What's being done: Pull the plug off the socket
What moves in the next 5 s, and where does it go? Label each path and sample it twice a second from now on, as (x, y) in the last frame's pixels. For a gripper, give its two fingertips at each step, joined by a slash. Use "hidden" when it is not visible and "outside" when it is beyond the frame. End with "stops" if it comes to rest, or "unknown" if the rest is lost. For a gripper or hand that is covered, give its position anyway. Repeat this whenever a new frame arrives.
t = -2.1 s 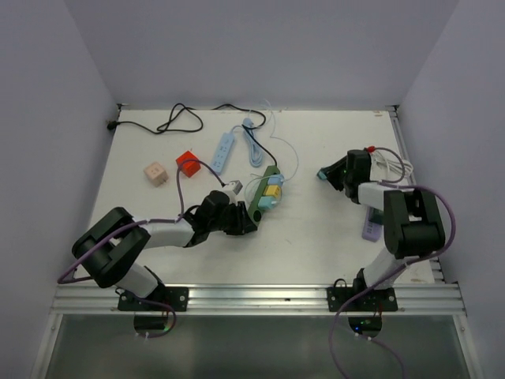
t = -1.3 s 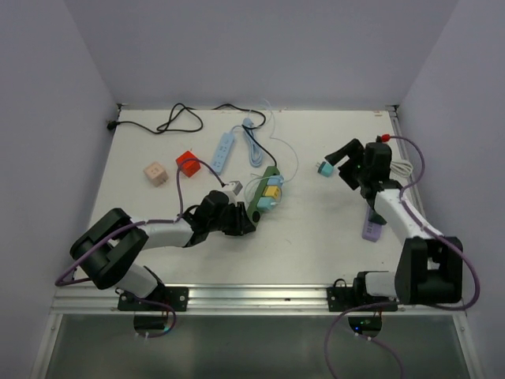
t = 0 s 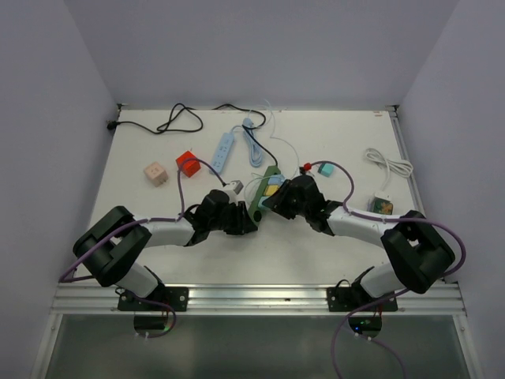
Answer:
green power strip: (264, 195) (266, 191) (267, 194) (263, 195) (254, 188) stops
pale teal plug with cable: (267, 202) (269, 199) (269, 202) (269, 201) (274, 202) (293, 197) (317, 188) (312, 189) (307, 190) hidden hidden
yellow plug: (272, 191) (276, 188) (275, 190) (272, 189) (265, 183) stops
light blue plug with cable: (276, 181) (280, 177) (279, 179) (276, 179) (269, 173) stops
robot's left gripper: (251, 227)/(257, 228) (251, 225)/(257, 226) (252, 232)/(257, 232) (253, 228)/(257, 228) (237, 213)/(243, 213) (237, 214)/(244, 214) (235, 213)/(242, 213) (237, 214)/(243, 214) stops
robot's right gripper: (264, 202)/(270, 206) (266, 202)/(271, 206) (267, 207)/(272, 210) (268, 204)/(273, 207) (271, 203)/(277, 206) (314, 197)/(319, 201) (319, 186)/(323, 191) (314, 176)/(323, 188) (312, 166)/(324, 178) (266, 186)/(280, 196) (260, 178)/(270, 187)

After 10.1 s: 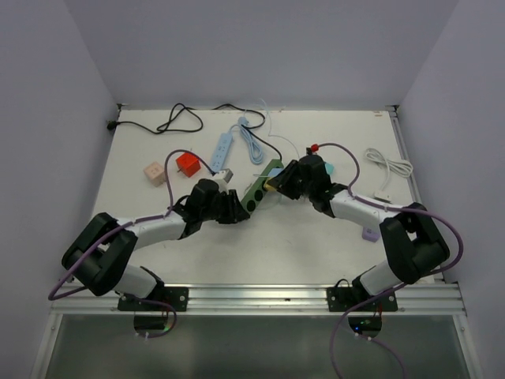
green power strip: (261, 186) (261, 188) (261, 189) (263, 187) (258, 186) (248, 184) (246, 185) (244, 186) stops
yellow plug: (271, 185) (270, 186) (271, 187) (274, 184) (278, 189) (291, 192) (306, 184) (316, 182) hidden hidden hidden
light blue plug with cable: (276, 174) (275, 175) (275, 175) (279, 173) (273, 172) (260, 168) (259, 170) (257, 171) stops
robot's left gripper: (241, 214)/(247, 214) (241, 216)/(246, 215) (241, 217)/(246, 216) (243, 213)/(249, 213) (242, 220)/(248, 219) (235, 212)/(240, 210) (231, 213)/(236, 212) stops
robot's right gripper: (270, 182)/(275, 186) (269, 183)/(274, 187) (271, 186)/(276, 189) (273, 183)/(278, 187) (272, 190)/(277, 193) (286, 192)/(291, 196) (312, 180)/(317, 185) (311, 177)/(324, 190) (303, 168)/(316, 179) (265, 164)/(278, 173) (255, 167)/(266, 176)

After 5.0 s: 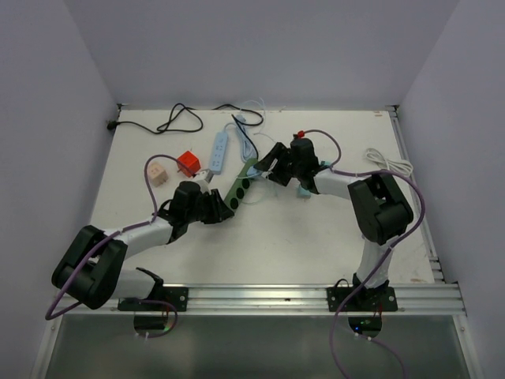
light blue plug with cable: (254, 171) (257, 174) (258, 173) (259, 175) (259, 177) (261, 176) (263, 174) (266, 175) (267, 175) (269, 174) (277, 177)
robot's left gripper: (227, 214)/(233, 213) (229, 215)/(235, 215) (226, 211)/(234, 212) (226, 218)/(233, 218) (229, 221)/(233, 219) (228, 211)/(234, 211) (227, 210)/(235, 211) (229, 215)/(234, 214) (228, 210)/(233, 209) (226, 206)/(234, 206) (222, 204)/(229, 202)
robot's right gripper: (255, 167)/(266, 176) (253, 172)/(258, 176) (254, 169)/(259, 174) (256, 176)/(261, 180) (257, 177)/(262, 181) (260, 172)/(265, 176) (261, 171)/(266, 175) (263, 174)/(268, 178) (264, 171)/(269, 175) (266, 170)/(271, 175) (272, 175)/(277, 179)

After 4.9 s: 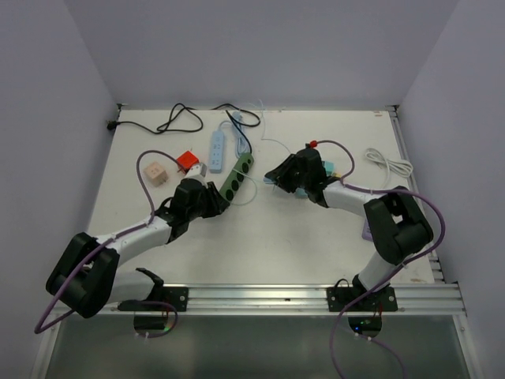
green power strip: (235, 179) (248, 170) (258, 159) (263, 162) stops
light blue plug with cable: (271, 178) (297, 171) (289, 170) stops
purple power strip: (374, 219) (374, 219) (374, 219) (374, 219) (374, 219) (374, 219) (374, 219) (374, 219) (372, 218) (363, 214) (352, 212)
dark green cube adapter: hidden (381, 210) hidden (381, 210) (381, 210) (381, 210) (381, 210) (381, 210) (378, 210) (370, 208) (357, 205)
robot's left gripper: (221, 204)/(227, 203) (234, 195)/(241, 193) (241, 178)/(250, 176) (243, 179)/(256, 175) (233, 173)/(250, 171) (196, 158)/(222, 162) (198, 170)/(226, 179) stops
robot's right gripper: (268, 175)/(272, 180) (292, 170)/(297, 174) (290, 159)/(300, 167) (295, 156)/(308, 165) (313, 149)/(337, 157) (360, 172)/(388, 183) (374, 187)/(402, 199) (369, 191)/(396, 201) (371, 192)/(388, 198) (362, 189)/(379, 194) (347, 189)/(365, 190)

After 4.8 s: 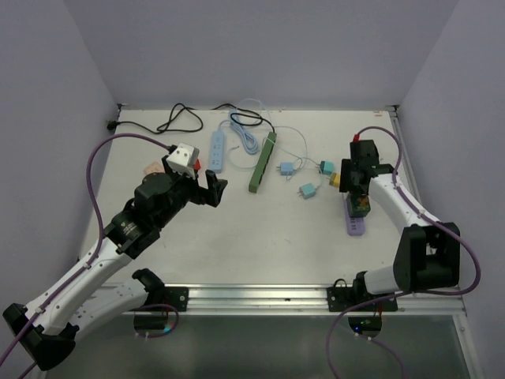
purple power strip: (353, 212) (348, 212) (349, 215) (350, 216) (350, 216) (350, 216) (350, 216) (350, 216) (350, 216) (349, 211) (343, 202)
dark green cube adapter: (358, 205) (354, 205) (355, 208) (355, 209) (355, 209) (355, 209) (355, 209) (355, 209) (355, 209) (355, 204) (351, 196)
white plug: hidden hidden hidden (339, 181) (326, 170) (309, 160) (310, 167) stops
robot's left gripper: (199, 170)/(226, 181) (198, 170)/(226, 181) (199, 170)/(226, 181) (199, 170)/(227, 181) (199, 170)/(226, 181) (198, 170)/(226, 180) (198, 170)/(226, 180) (199, 171)/(227, 181) (200, 171)/(227, 181) (200, 171)/(227, 181) (241, 187)/(261, 197)
robot's right gripper: (348, 189)/(365, 190) (346, 188)/(363, 191) (352, 191)/(369, 196) (344, 182)/(360, 187) (327, 161)/(342, 166) (306, 149)/(319, 154) (309, 145)/(327, 152) (341, 167)/(367, 175) (342, 205)/(370, 212) (344, 208)/(362, 213) (340, 196)/(356, 204)

